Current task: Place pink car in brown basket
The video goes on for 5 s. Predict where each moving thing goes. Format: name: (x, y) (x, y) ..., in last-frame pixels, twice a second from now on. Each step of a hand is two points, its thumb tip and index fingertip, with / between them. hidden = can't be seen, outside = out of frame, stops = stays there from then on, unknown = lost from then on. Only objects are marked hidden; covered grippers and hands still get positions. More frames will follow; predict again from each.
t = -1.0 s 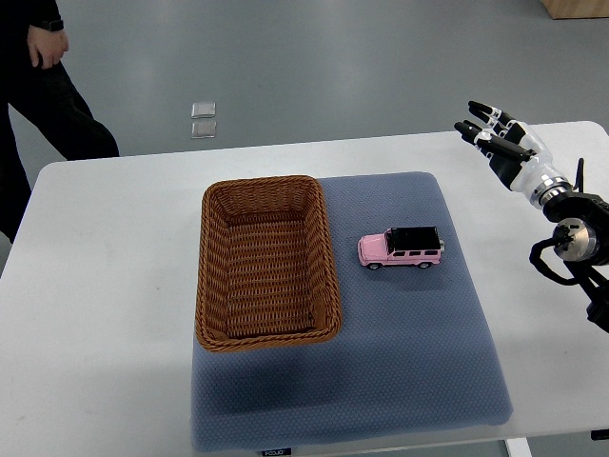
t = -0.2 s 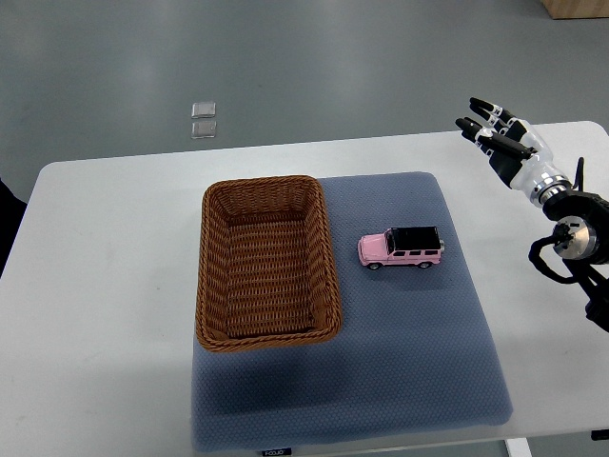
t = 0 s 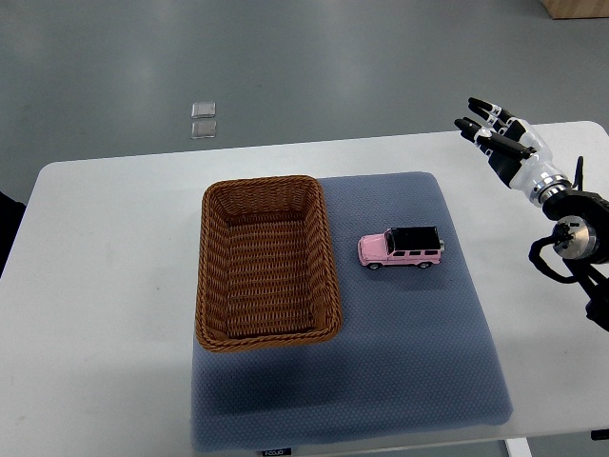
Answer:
pink toy car with black roof: (401, 248) (401, 248) (401, 248) (401, 248) (401, 248) (402, 247) (410, 246) (411, 247) (401, 176) (299, 185) (284, 216)
right white and black robot hand: (476, 138)/(456, 122) (472, 140)/(450, 125) (461, 149)/(441, 128) (426, 190)/(408, 146) (421, 248)/(383, 215) (415, 266)/(384, 235) (426, 264)/(398, 247) (417, 260)/(395, 244) (406, 191)/(387, 173) (308, 198)/(286, 181) (314, 197)/(291, 168)

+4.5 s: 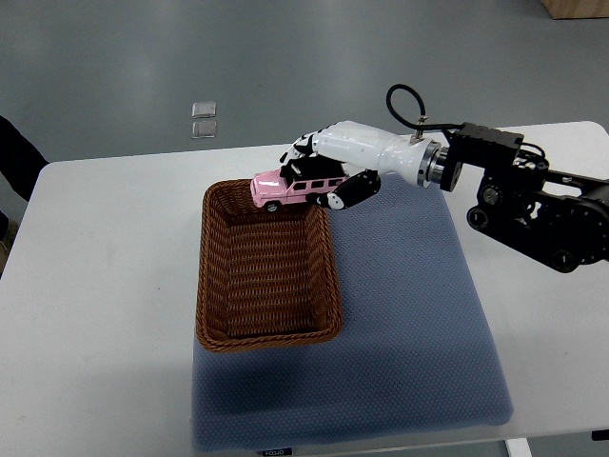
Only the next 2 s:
pink toy car with black roof: (299, 185) (284, 215) (269, 246) (266, 252) (266, 252)
right white and black robot hand: (308, 198)/(286, 181) (313, 197)/(291, 168) (319, 196)/(295, 155) (396, 140)/(400, 100) (445, 138)/(428, 121)

